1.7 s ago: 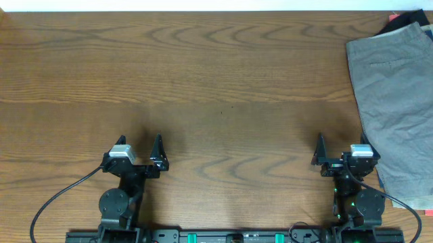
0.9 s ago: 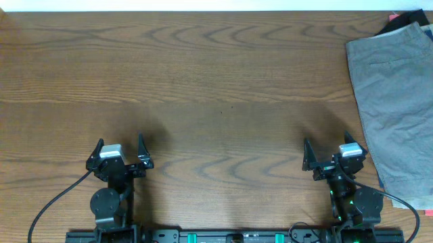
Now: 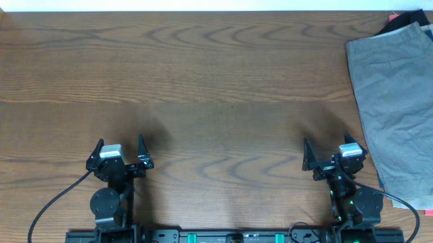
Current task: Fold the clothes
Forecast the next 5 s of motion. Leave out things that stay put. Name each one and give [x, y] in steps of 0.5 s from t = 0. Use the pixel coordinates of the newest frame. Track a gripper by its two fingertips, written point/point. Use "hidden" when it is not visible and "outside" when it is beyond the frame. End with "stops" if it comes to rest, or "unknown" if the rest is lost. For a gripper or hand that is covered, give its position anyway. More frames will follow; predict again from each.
robot's right gripper: [307, 139]/[343, 133] [307, 139]/[343, 133] [307, 139]/[343, 133] [289, 149]/[315, 137] [303, 151]/[322, 129] [346, 72]/[383, 80] [345, 32]/[385, 35] [348, 63]/[382, 60] [348, 72]/[374, 69] [360, 72]/[360, 72] [370, 61]/[370, 61]

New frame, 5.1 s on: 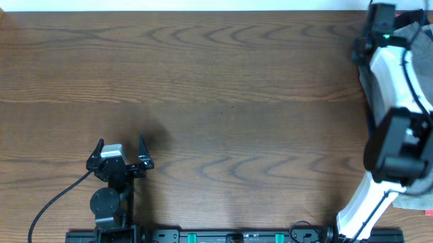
grey shorts: [403, 111] [403, 108] [402, 107] [402, 107] [402, 107] [402, 104] [402, 100] [400, 105] [399, 107] [400, 103] [400, 102]
robot's right gripper: [375, 53]/[375, 53] [379, 41]/[379, 41] [349, 56]/[375, 59] [343, 68]/[371, 70] [367, 73]/[367, 73] [393, 45]/[393, 45] [399, 35]/[399, 35] [389, 39]/[389, 39] [379, 63]/[379, 63] [400, 42]/[400, 42] [422, 28]/[422, 28]

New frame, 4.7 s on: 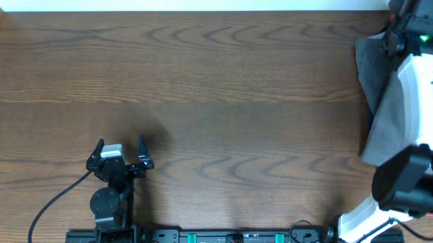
grey shorts: [401, 100] [399, 103] [398, 106] [397, 108] [397, 107] [397, 107] [390, 104] [344, 95] [268, 101] [223, 115] [218, 123]
robot's right gripper: [418, 29]/[418, 29] [420, 29]/[420, 29] [374, 56]/[384, 59] [351, 66]/[377, 68] [358, 70]/[378, 71] [372, 73]/[372, 73] [381, 51]/[381, 51] [305, 21]/[305, 21] [192, 63]/[192, 63] [150, 104]/[162, 91] [185, 96]/[212, 79]

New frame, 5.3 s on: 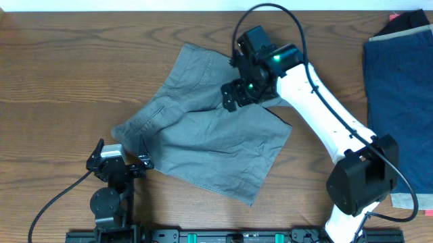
grey shorts: [218, 122] [218, 122] [218, 122] [218, 122] [218, 122] [218, 122] [224, 117] [234, 111] stops
robot's left gripper: [104, 139]/[140, 135] [104, 139]/[140, 135] [104, 139]/[140, 135] [104, 139]/[140, 135] [104, 139]/[140, 135] [104, 139]/[140, 135] [104, 139]/[140, 135] [104, 139]/[140, 135] [104, 139]/[140, 135] [106, 139]/[141, 135] [135, 137]/[165, 141]
robot's right gripper: [225, 105]/[255, 97] [269, 105]/[307, 108] [254, 152]/[288, 156] [238, 188]/[271, 189] [234, 198]/[264, 201] [248, 201]/[250, 201] [273, 186]/[273, 186] [300, 163]/[300, 163] [300, 158]/[300, 158] [299, 157]/[299, 157] [298, 155]/[298, 155]

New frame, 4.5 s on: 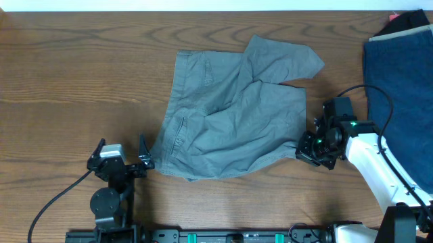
grey shorts: [235, 111] [235, 111] [235, 111] [235, 111] [235, 111] [235, 111] [235, 112] [234, 114] [228, 116] [231, 131] [241, 155]
robot's left gripper: [106, 139]/[141, 135] [135, 137]/[165, 141] [122, 137]/[156, 132] [134, 150]/[161, 137] [128, 178]/[150, 154] [143, 186]/[161, 159] [154, 176]/[162, 163] [158, 169]/[158, 168] [148, 161]/[149, 160] [120, 150]/[120, 149] [81, 147]/[82, 147]
robot's right gripper: [299, 157]/[299, 157] [298, 155]/[298, 155] [298, 154]/[298, 154] [298, 154]/[299, 154] [297, 153]/[299, 153] [298, 153]/[299, 154] [298, 154]/[299, 154] [298, 155]/[298, 155] [303, 152]/[303, 152] [348, 126]/[348, 126] [427, 123]/[427, 123]

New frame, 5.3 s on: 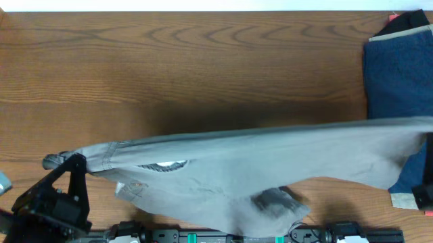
grey shorts: [247, 170] [191, 158] [134, 147] [118, 144] [117, 144] [116, 144] [116, 144] [116, 144] [117, 144] [135, 142] [161, 139]
robot's left gripper: [74, 150]/[74, 150] [72, 102]/[73, 101] [41, 89]/[42, 88] [19, 104]/[44, 80] [30, 109]/[60, 81] [47, 128]/[77, 104] [49, 130]/[78, 106] stops
robot's right gripper: outside [359, 53]/[359, 53] [321, 35]/[321, 35] [249, 56]/[270, 58] [189, 86]/[213, 81] [170, 108]/[187, 103] [166, 117]/[183, 110] [167, 115]/[182, 108] [173, 110]/[173, 110] [206, 89]/[206, 89] [254, 47]/[254, 47]

